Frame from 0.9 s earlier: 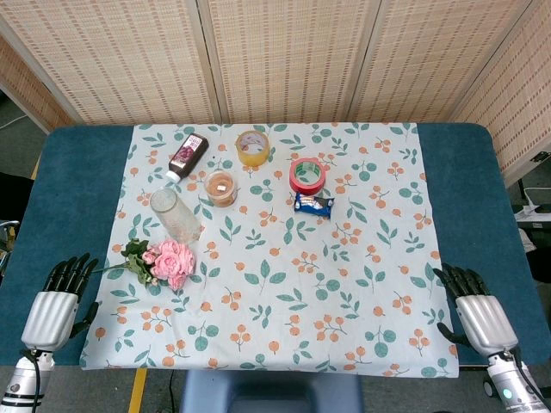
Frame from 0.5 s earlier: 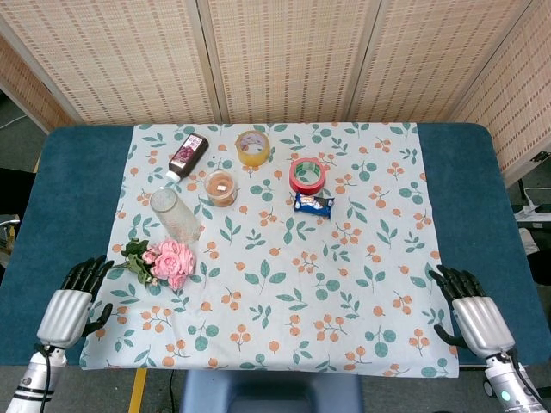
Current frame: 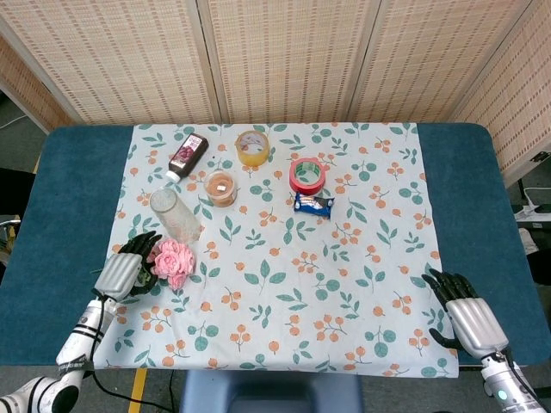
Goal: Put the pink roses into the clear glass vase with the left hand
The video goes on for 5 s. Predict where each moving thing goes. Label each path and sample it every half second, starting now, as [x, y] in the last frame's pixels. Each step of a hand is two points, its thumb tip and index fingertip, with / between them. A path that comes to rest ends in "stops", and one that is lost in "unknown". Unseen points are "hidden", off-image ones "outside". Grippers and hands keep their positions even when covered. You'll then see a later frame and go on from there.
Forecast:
pink rose bouquet: [159, 262] [159, 264] [154, 262] [117, 240] [98, 172] [132, 151] [135, 153] [132, 158] [148, 172] [158, 190] [156, 209]
left robot hand: [154, 272]/[161, 236] [159, 274]/[168, 243] [153, 263]/[160, 242] [120, 252]/[117, 229] [102, 194]/[96, 174] [135, 175]/[131, 155] [143, 177]/[138, 157] [142, 181]/[137, 161] [154, 196]/[147, 166] [162, 212]/[155, 150] [158, 232]/[155, 166]

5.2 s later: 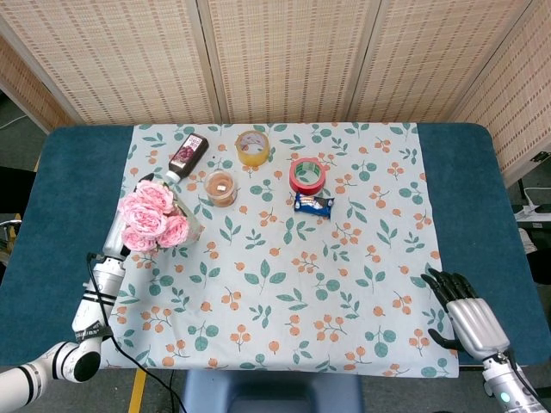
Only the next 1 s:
pink rose bouquet: [153, 216] [145, 225] [140, 225]
left robot hand: [156, 238]/[154, 175] [145, 249]/[143, 185] [131, 251]/[117, 193]

